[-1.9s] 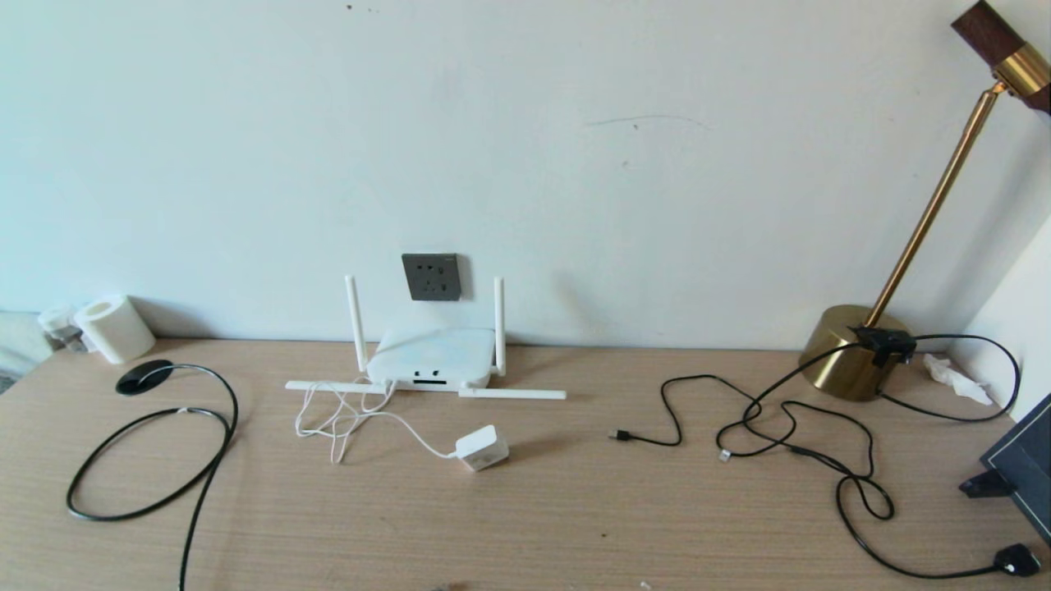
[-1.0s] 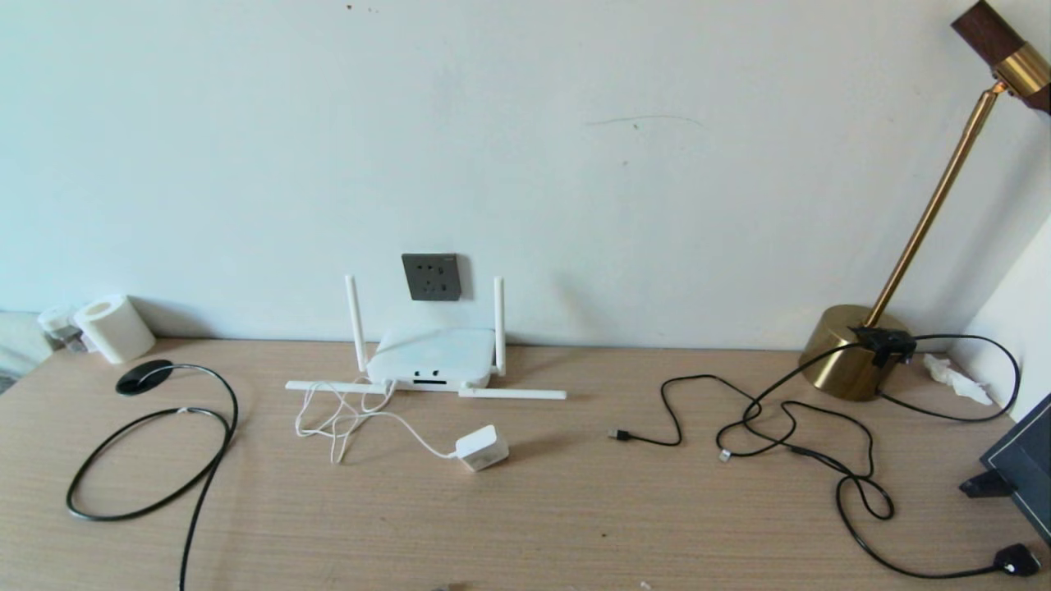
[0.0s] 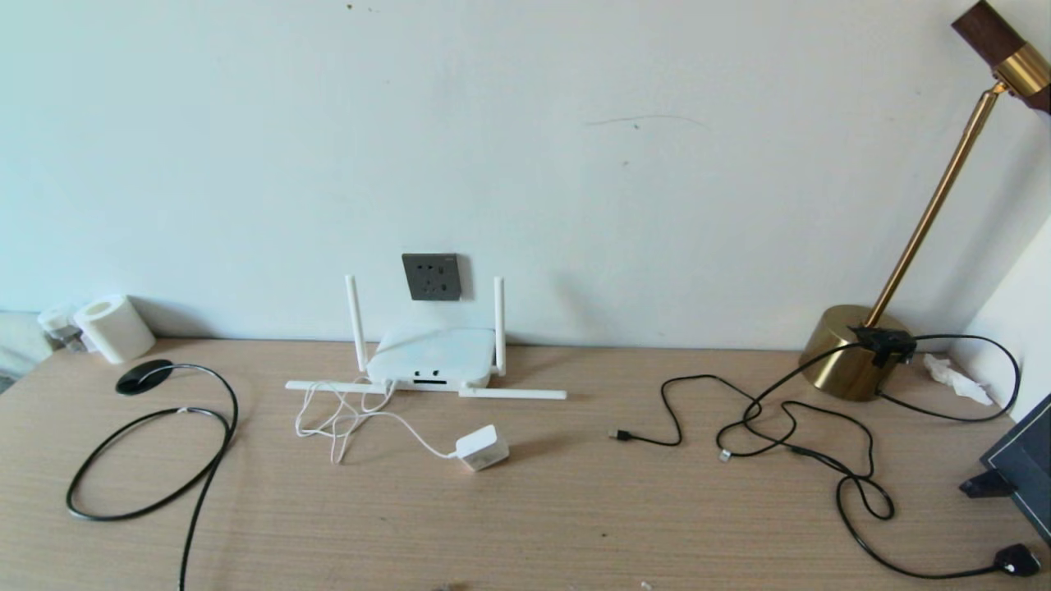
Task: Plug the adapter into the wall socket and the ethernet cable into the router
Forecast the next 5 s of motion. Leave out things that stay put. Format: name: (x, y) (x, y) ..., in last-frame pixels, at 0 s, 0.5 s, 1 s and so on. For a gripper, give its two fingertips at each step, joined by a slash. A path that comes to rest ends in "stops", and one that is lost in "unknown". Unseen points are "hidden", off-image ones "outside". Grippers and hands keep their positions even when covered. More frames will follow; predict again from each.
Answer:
robot's left gripper: outside (340, 428)/(342, 430) (386, 326)/(387, 327) (414, 342)/(422, 349) (426, 348)/(451, 384) (441, 368)/(459, 429) (465, 395)/(479, 468) (472, 388)/(480, 464) (471, 389)/(479, 465) (473, 390)/(481, 464) (478, 396)/(485, 468)

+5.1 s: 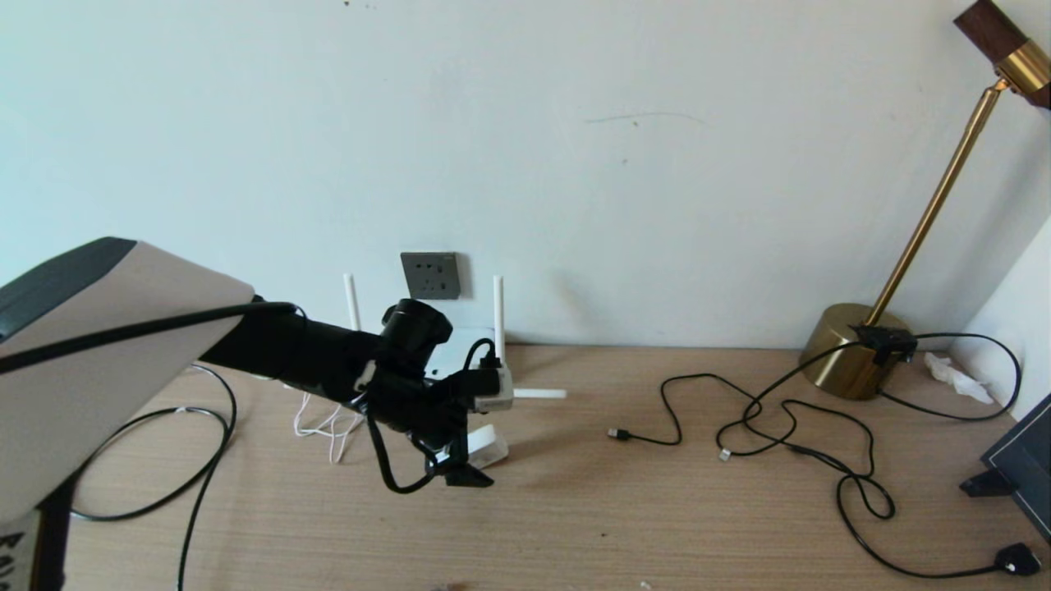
white power adapter: (481, 448) (481, 448) (481, 448) (481, 448) (481, 448) (483, 452) (483, 453) (469, 444) (436, 433) (398, 422) (364, 413)
robot's left gripper: (478, 397)/(485, 468) (476, 390)/(483, 460) (482, 396)/(490, 467) (483, 399)/(491, 470) (484, 408)/(490, 463) (485, 428)/(487, 446) (484, 433)/(486, 451) (470, 417)/(473, 435) (379, 394)/(388, 401) (347, 387)/(361, 388) (340, 387)/(357, 390)

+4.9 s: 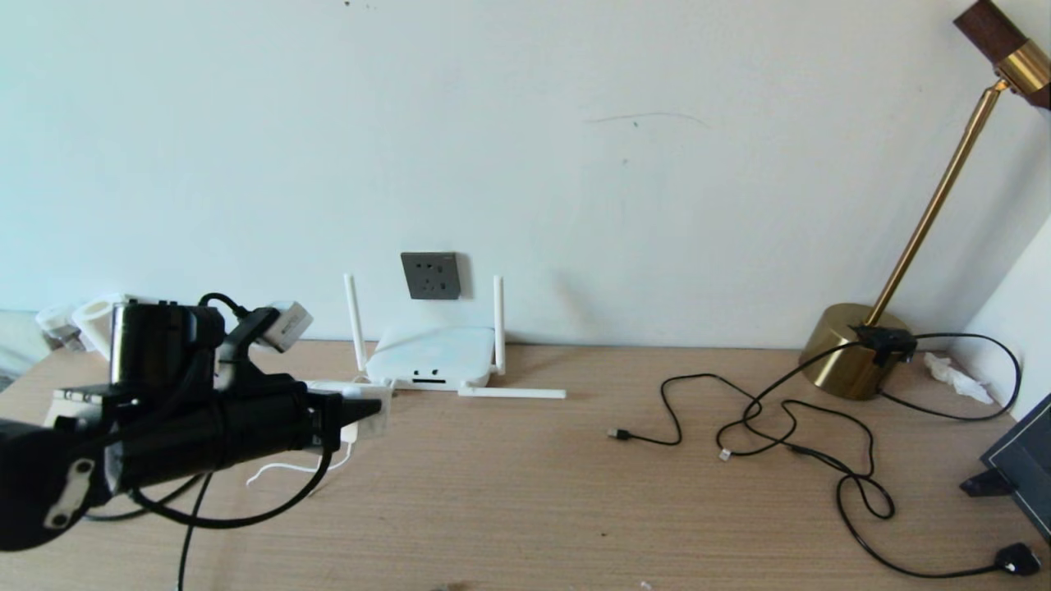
white power adapter: (365, 412) (362, 413) (374, 375) (386, 341) (407, 324) (411, 313) (411, 299) (413, 293) stops
robot's left gripper: (341, 387)/(358, 390) (338, 384)/(356, 387) (351, 353)/(368, 356) (367, 321)/(384, 323) (396, 307)/(413, 309) (393, 300)/(411, 301) (399, 285)/(416, 286) (400, 279)/(417, 280) stops

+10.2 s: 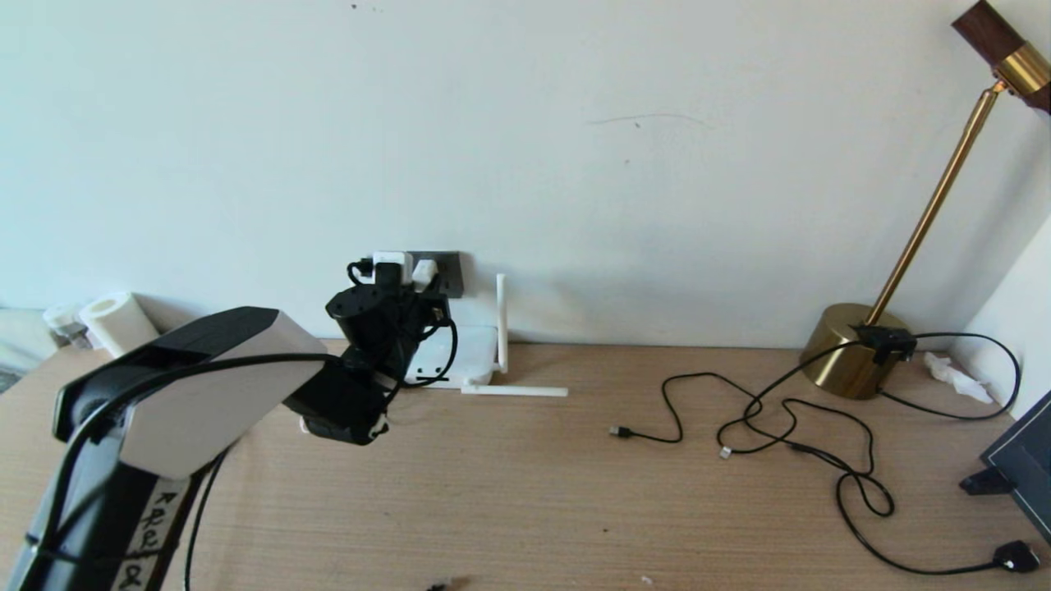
robot's left gripper: (417, 264)/(433, 265) (418, 264)/(434, 265) (416, 266)/(434, 268) (399, 263)/(445, 267) (377, 265)/(439, 272) (352, 261)/(427, 286) (359, 464)/(399, 572) (352, 582)/outside (391, 551)/outside (405, 551)/outside (404, 544)/outside

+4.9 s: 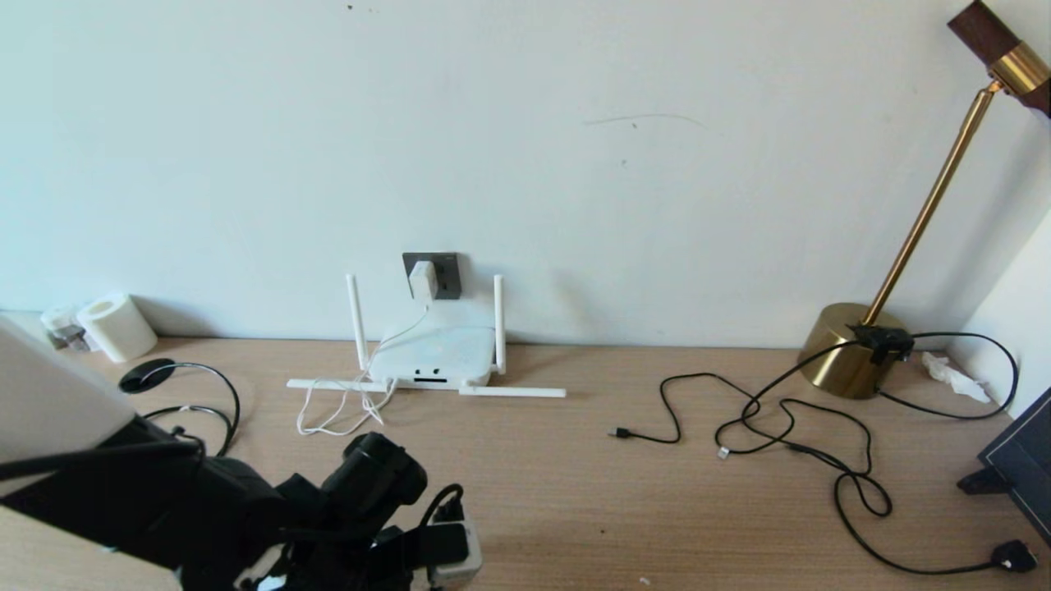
black ethernet cable: (184, 460) (184, 460) (186, 459) (194, 456) (214, 449) (264, 423) (314, 396) (356, 387) (397, 381) (435, 376) (432, 376)
robot's left gripper: (404, 546)/outside (406, 541)/outside (403, 585)/outside outside (425, 503)/(426, 507) (491, 308)/(493, 311) (561, 297)/(563, 300) (601, 279)/(603, 283) (639, 302)/(641, 306) (684, 325)/(685, 329) (683, 327)/(684, 332)
robot's right gripper: outside outside outside outside outside outside outside (1032, 474)/(1031, 473) (824, 359)/(824, 363) (776, 339)/(775, 342) (755, 377)/(752, 370)

